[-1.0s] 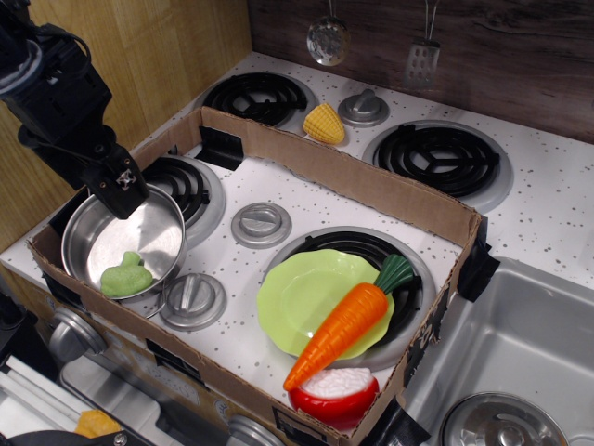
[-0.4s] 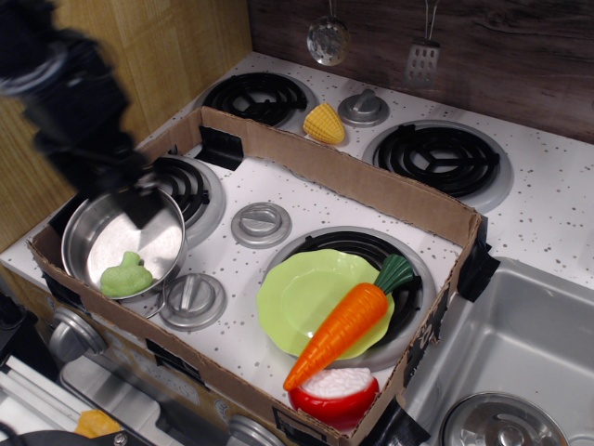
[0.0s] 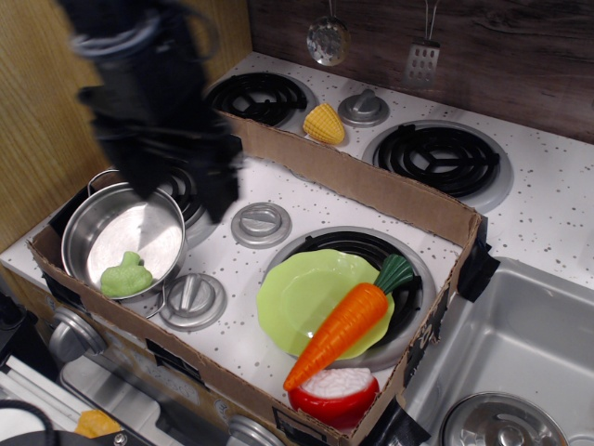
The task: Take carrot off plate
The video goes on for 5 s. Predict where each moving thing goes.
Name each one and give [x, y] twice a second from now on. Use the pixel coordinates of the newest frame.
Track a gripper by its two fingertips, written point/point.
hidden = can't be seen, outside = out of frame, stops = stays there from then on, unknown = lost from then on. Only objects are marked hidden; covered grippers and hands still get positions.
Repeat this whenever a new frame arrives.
orange toy carrot: [346, 321] [346, 321] [346, 321] [346, 321] [346, 321] [338, 305] [310, 234] [301, 190] [291, 145] [271, 156] [253, 167]
black robot gripper: [144, 195]/[217, 220] [238, 255]/[324, 276] [282, 295]/[364, 325] [307, 306]/[383, 337] [317, 320]/[387, 349] [314, 304]/[369, 329] [295, 231]/[339, 257] [295, 186]/[316, 213] [295, 141]/[293, 168] [274, 152]/[270, 178] [257, 163]/[252, 189]

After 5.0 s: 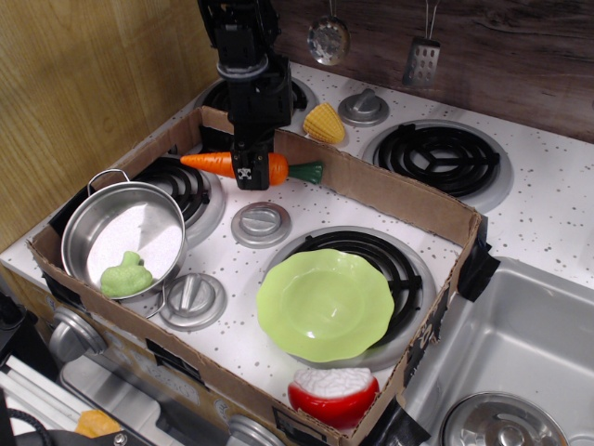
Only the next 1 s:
orange toy carrot: [253, 167] [261, 177] [270, 173]
black robot gripper: [257, 163]/[252, 189] [264, 153]/[260, 194] [281, 145]/[278, 190]

